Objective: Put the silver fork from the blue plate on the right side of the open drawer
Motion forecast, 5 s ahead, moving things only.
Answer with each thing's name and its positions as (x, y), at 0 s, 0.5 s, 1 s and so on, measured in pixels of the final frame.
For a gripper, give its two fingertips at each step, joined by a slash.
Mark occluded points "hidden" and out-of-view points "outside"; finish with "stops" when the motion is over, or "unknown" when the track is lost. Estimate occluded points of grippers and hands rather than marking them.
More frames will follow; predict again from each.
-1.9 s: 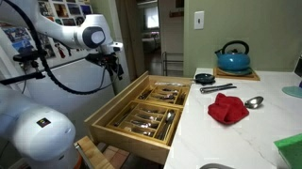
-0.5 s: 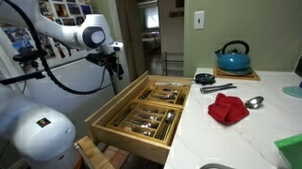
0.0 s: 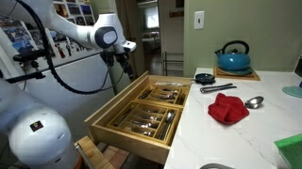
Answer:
gripper: (132, 79)/(127, 73) (150, 75)/(146, 68) (165, 70)/(161, 63) (177, 71)/(173, 64) (177, 70)/(172, 63) (180, 71)/(176, 64) (187, 75)/(182, 68) (193, 77)/(188, 71) (196, 80)/(192, 75) (196, 80)/(195, 79) (197, 81)/(196, 80)

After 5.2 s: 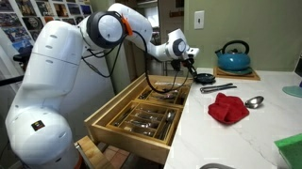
silver fork: (201, 78) (199, 74) (194, 69) (186, 72) (177, 76) (169, 79) (167, 81) (163, 85) (157, 97) (153, 109) (149, 116)
gripper: (197, 80)/(196, 79) (194, 75)/(193, 74) (189, 71)/(189, 70) (184, 77)/(184, 75) (174, 81)/(174, 79) (163, 81)/(163, 80) (160, 82)/(160, 81) (158, 84)/(158, 83) (151, 98)/(152, 97) (148, 109)/(149, 108) (143, 115)/(144, 114)

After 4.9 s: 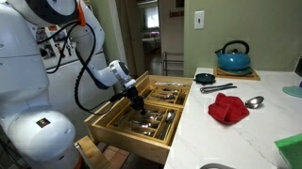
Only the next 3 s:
silver fork: (150, 115) (146, 119) (145, 121) (144, 123) stops
gripper: (144, 114)/(145, 113) (140, 118)/(141, 117) (139, 118)/(140, 117) (138, 121)/(139, 120) (139, 122)/(140, 121) (138, 119)/(142, 115) (141, 109)/(145, 105)

